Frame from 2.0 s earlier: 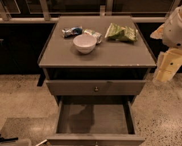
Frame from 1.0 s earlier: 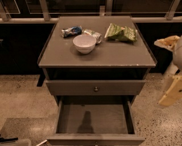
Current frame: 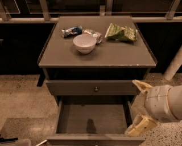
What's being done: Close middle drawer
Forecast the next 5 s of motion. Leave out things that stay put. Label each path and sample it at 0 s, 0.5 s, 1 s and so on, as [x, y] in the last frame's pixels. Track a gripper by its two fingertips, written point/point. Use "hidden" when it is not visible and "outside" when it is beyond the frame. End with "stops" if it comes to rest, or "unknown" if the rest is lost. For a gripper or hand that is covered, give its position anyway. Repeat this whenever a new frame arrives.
robot gripper: [133, 81]/[126, 134] [126, 90]/[120, 132] [121, 101]/[117, 123] [119, 110]/[118, 115] [118, 113]/[117, 116] [116, 122]/[115, 125] [113, 131]/[113, 134] [113, 137]/[112, 140] [113, 140]/[112, 142] [114, 144]/[113, 145] [116, 145]/[116, 145]

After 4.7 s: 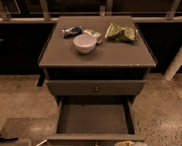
gray drawer with metal knob: [96, 120] [96, 120] [96, 120] [96, 120] [96, 120] [95, 119] [95, 118] [95, 117] [95, 117] [96, 114] [96, 112]
robot gripper: [115, 145]/[115, 145] [117, 145]/[117, 145] [117, 145]/[117, 145] [118, 144]/[118, 145] [119, 142]/[118, 145] [119, 140]/[119, 142] [119, 138]/[119, 140] [120, 137]/[119, 139] [119, 137]/[119, 139] [119, 135]/[119, 136] [119, 133]/[118, 134]

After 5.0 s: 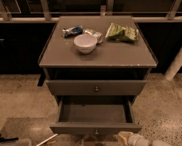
gray drawer with metal knob: [96, 112] [95, 108] [95, 105] [95, 99] [95, 98] [95, 98] [95, 98] [95, 98] [95, 98] [95, 97] [95, 96]
robot gripper: [119, 133]/[118, 134] [118, 126]/[117, 127] [117, 119]/[116, 121] [116, 113]/[115, 114] [115, 108]/[114, 110] stops

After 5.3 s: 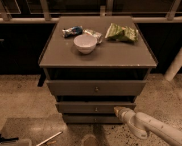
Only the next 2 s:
robot gripper: [115, 107]/[114, 108] [114, 104]/[114, 106] [114, 104]/[113, 105] [115, 103]/[114, 104] [116, 104]/[115, 106]

